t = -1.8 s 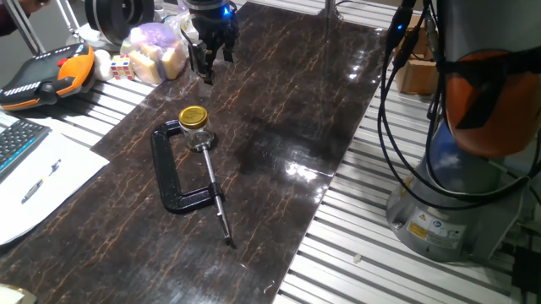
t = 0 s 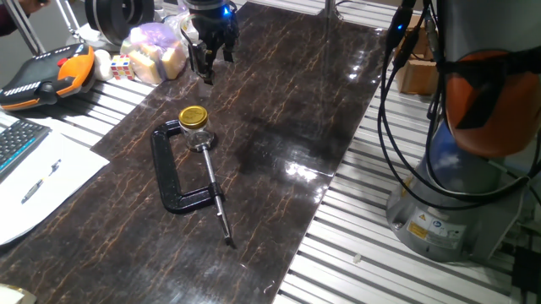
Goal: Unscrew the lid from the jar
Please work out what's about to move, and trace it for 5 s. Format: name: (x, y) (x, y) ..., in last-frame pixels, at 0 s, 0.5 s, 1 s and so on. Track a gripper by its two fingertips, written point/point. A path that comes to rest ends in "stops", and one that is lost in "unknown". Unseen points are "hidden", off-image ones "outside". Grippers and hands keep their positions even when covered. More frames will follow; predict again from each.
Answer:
gripper: (210, 82)/(230, 61) (210, 82)/(230, 61) (210, 82)/(230, 61) (212, 82)/(227, 66) (217, 80)/(222, 75) (216, 81)/(216, 81) (209, 87)/(209, 87) (207, 92)/(207, 92) (204, 95)/(204, 95) (200, 102)/(200, 102) (198, 108)/(198, 108)

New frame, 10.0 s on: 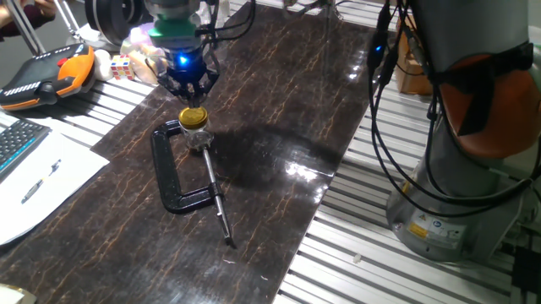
gripper: (194, 104)/(194, 104) (194, 105)/(194, 105) (193, 105)/(193, 105) (193, 105)/(193, 105) (191, 104)/(194, 106) (186, 100)/(199, 109) (183, 93)/(201, 111) (186, 95)/(199, 115) (190, 98)/(197, 120) (193, 100)/(194, 123) (195, 101)/(191, 124)

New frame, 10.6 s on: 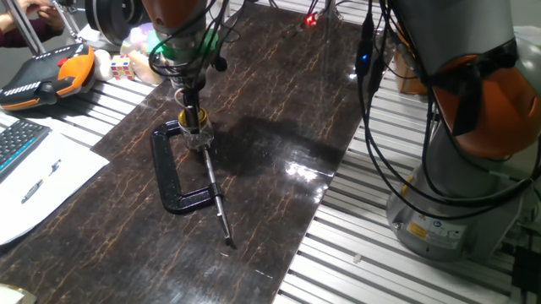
gripper: (196, 111)/(195, 131) (195, 110)/(196, 131) (193, 110)/(197, 131) (192, 110)/(199, 131) (191, 110)/(200, 131) (190, 111)/(201, 130) (190, 112)/(203, 130) (189, 112)/(204, 130) (187, 113)/(205, 129) stops

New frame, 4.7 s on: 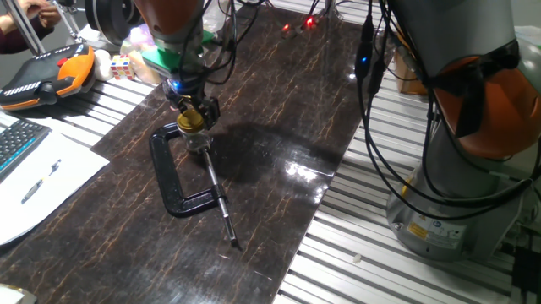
gripper: (185, 115)/(207, 127) (183, 116)/(208, 126) (182, 117)/(210, 127) (180, 114)/(209, 127) (180, 112)/(208, 125) (181, 112)/(210, 124) (179, 113)/(208, 124) (178, 114)/(207, 125) (177, 116)/(207, 127) (174, 118)/(205, 128) (174, 120)/(205, 128)

